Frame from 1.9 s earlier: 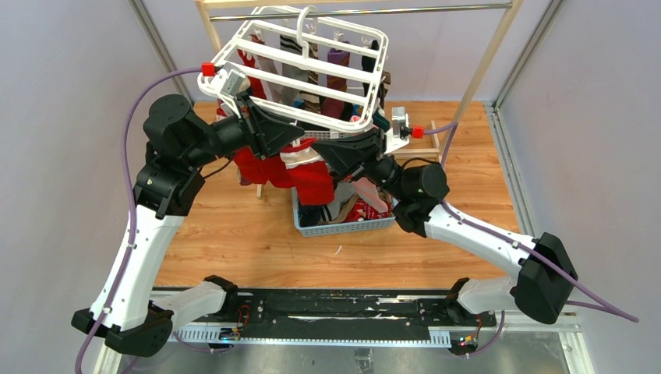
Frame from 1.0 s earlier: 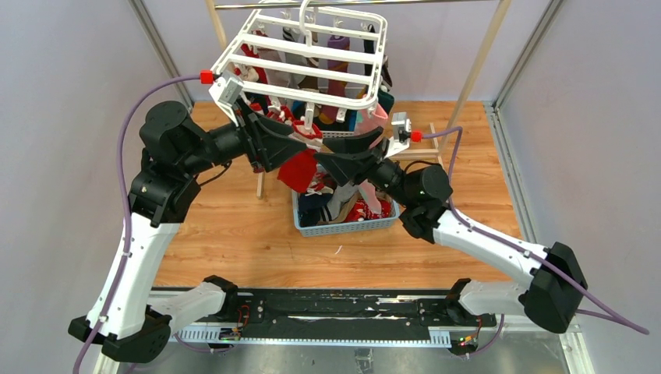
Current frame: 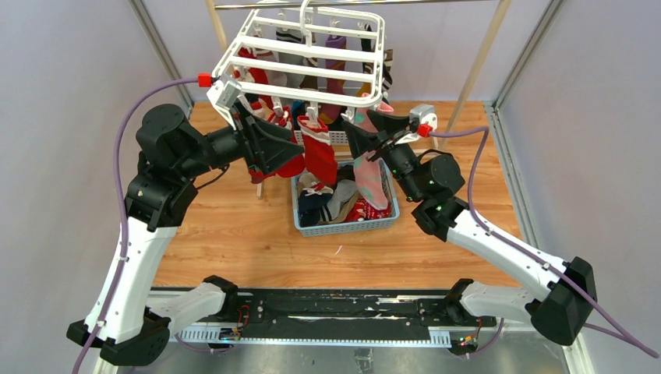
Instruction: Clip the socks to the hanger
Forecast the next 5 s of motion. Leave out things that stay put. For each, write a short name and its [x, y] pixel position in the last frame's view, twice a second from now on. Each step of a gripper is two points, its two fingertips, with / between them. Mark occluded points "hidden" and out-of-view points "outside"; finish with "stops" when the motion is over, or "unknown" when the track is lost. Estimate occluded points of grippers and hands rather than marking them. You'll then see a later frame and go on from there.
red sock with white cuff: [318, 152] [313, 148] [318, 152] [306, 154] [289, 155] [286, 154] [285, 154] [296, 154] [291, 153] [298, 155] [297, 155]
pink sock: [370, 158] [371, 158] [371, 158] [363, 166] [356, 170] [353, 167] [351, 165] [353, 161] [354, 150] stops
robot's left gripper: [292, 133]/[304, 146] [292, 133]/[304, 146] [292, 133]/[304, 147] [292, 133]/[304, 147] [289, 122]/[306, 136] [290, 115]/[309, 131] [303, 113]/[314, 120] [307, 113]/[309, 114] stops
robot's right gripper: [343, 121]/[365, 110] [326, 127]/[348, 113] [337, 119]/[341, 116] [325, 123]/[329, 120] [301, 130]/[305, 127] [293, 130]/[297, 127] [294, 130]/[298, 127] [300, 158]/[322, 143] [323, 203]/[340, 193] [344, 197]/[361, 194] [351, 199]/[352, 199]

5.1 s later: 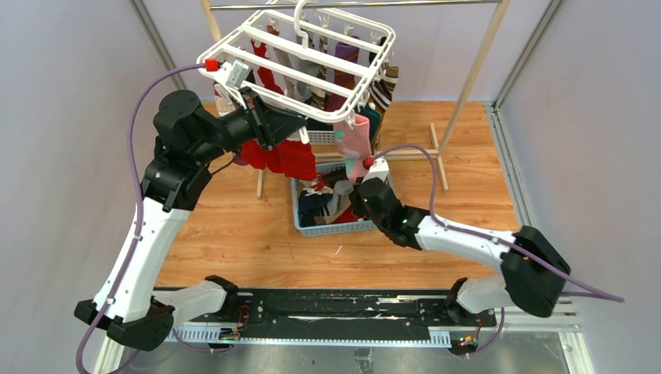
brown sock: [340, 208] [349, 209] [363, 214] [362, 216] [361, 217] [359, 217] [358, 218] [339, 218] [320, 215] [311, 214] [314, 214]
robot's right gripper: [351, 194]/[351, 194] [361, 194]/[363, 194] [371, 198]/[385, 195] [360, 225]/[375, 216] [368, 249]/[383, 241] [367, 240]/[380, 232] [364, 241]/[373, 234] [340, 226]/[341, 226] [300, 220]/[301, 220] [293, 218]/[296, 215] [312, 232]/[323, 223]

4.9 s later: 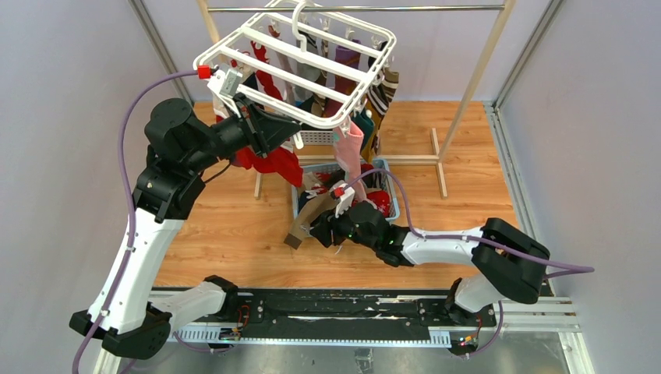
brown sock: [313, 215] [317, 212] [317, 212] [318, 210] [318, 200] [318, 189] [310, 194] [304, 181] [303, 182] [306, 179] [316, 173]
pink sock: [349, 160] [352, 166] [352, 168] [352, 168] [350, 163] [348, 158] [350, 158] [358, 173] stops
robot's right gripper: [310, 231]/[320, 223] [313, 245]/[321, 225] [307, 253]/[306, 236] [291, 240]/[292, 229] [297, 220]/[298, 220] [324, 184]/[324, 183] [315, 173]/[316, 172] [309, 158]/[309, 157] [309, 151]/[310, 150] [310, 150]/[311, 149] [310, 144]/[311, 143]

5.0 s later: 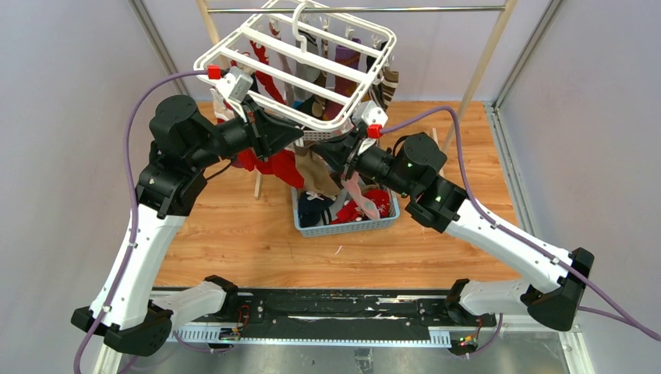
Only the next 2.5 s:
red sock with white cuff: [285, 161] [286, 153] [297, 151] stops
robot's left gripper: [301, 128]/[303, 130] [289, 128]/[309, 148] [250, 152]/[277, 170] [223, 186]/[250, 190] [222, 187]/[250, 186] [231, 182]/[259, 185]
robot's right gripper: [310, 144]/[311, 143] [309, 149]/[314, 142] [353, 166]/[377, 149] [434, 169]/[465, 174] [478, 188]/[501, 202] [458, 196]/[480, 204]

